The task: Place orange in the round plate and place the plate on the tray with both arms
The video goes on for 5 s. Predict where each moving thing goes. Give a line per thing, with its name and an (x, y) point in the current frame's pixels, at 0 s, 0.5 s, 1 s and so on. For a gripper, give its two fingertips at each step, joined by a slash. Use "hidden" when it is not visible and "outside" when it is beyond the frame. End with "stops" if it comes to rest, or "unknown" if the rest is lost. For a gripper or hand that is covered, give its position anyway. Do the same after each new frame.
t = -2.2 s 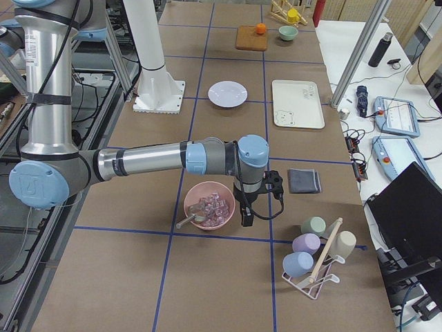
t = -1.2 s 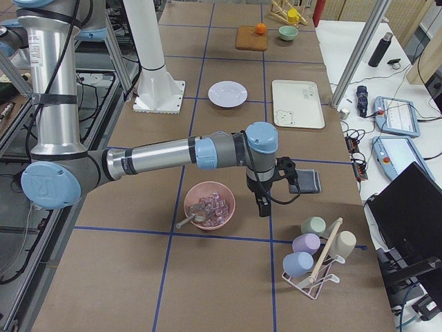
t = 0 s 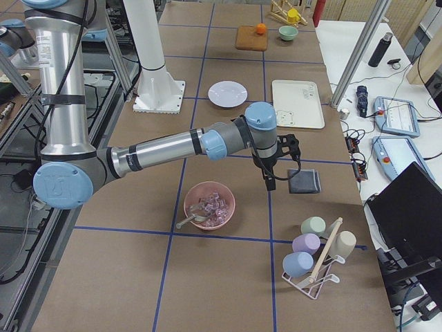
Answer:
orange: (260, 28) (260, 28) (260, 28) (260, 28) (260, 28) (260, 28) (260, 28) (260, 28) (260, 28) (254, 46) (249, 64)
robot's left gripper: outside/(264, 0) (265, 10)/(261, 16) (262, 23)/(258, 29) (261, 28)/(257, 34) (263, 29)/(259, 35) (262, 29)/(259, 36) (261, 29)/(257, 35) (261, 31)/(258, 35) (262, 29)/(259, 33) (264, 40)/(262, 43) (255, 65)/(252, 69)
robot's right gripper: (265, 169)/(271, 189) (264, 148)/(266, 167) (263, 144)/(264, 163) (264, 145)/(265, 164) (264, 145)/(265, 164) (264, 146)/(266, 165) (264, 146)/(266, 165) (265, 146)/(266, 165) (265, 146)/(266, 165) (265, 145)/(266, 164) (267, 143)/(268, 161)

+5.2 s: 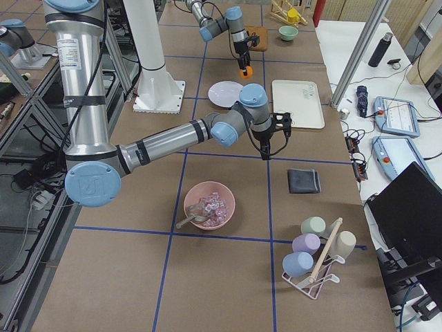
orange: (246, 72) (237, 82) (228, 92) hidden hidden hidden (228, 92) (228, 92) (228, 92) (228, 92) (232, 91)
robot's left gripper: (248, 73)/(245, 78) (233, 87)/(230, 92) (232, 87)/(228, 94) (244, 69)/(240, 74) (269, 32)/(263, 39) (280, 2)/(273, 8) outside outside stops
robot's right gripper: (268, 140)/(269, 158) (269, 137)/(269, 156) (269, 132)/(268, 151) (265, 118)/(263, 136) (259, 104)/(255, 122) (241, 92)/(235, 109) (222, 88)/(215, 103) (215, 90)/(209, 104) (216, 97)/(211, 110) (220, 98)/(215, 107) (222, 101)/(220, 106)

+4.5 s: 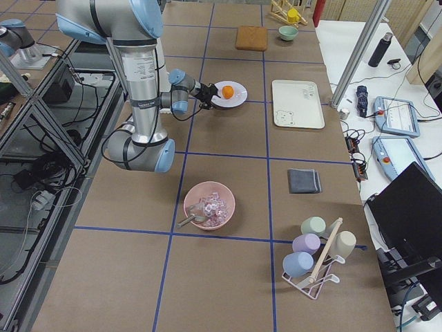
orange: (228, 92) (232, 90) (236, 89) (243, 85) (250, 80) (258, 76) (277, 80) (296, 84) (305, 94) stops
round white plate: (227, 94) (229, 92) (230, 91) (237, 86) (244, 81) (252, 76) (271, 79) (290, 83) (298, 93) (299, 97) (298, 99)
robot's right gripper: (220, 98)/(216, 107) (222, 102)/(220, 105) (224, 99)/(222, 102) (228, 94)/(228, 95) (235, 87)/(234, 88) (246, 80)/(246, 81) (264, 80)/(263, 81) (283, 86)/(282, 87) (293, 94)/(292, 95) (293, 97)/(292, 99) (284, 99)/(275, 111)

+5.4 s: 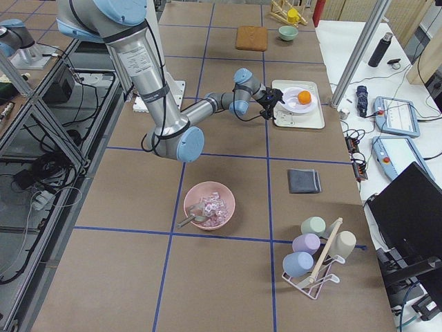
robot's right gripper: (284, 105)/(276, 119) (289, 139)/(286, 155) (284, 184)/(288, 204) (275, 201)/(281, 223) (257, 198)/(262, 221) (245, 208)/(248, 231) (244, 206)/(247, 230) (246, 199)/(250, 223) stops

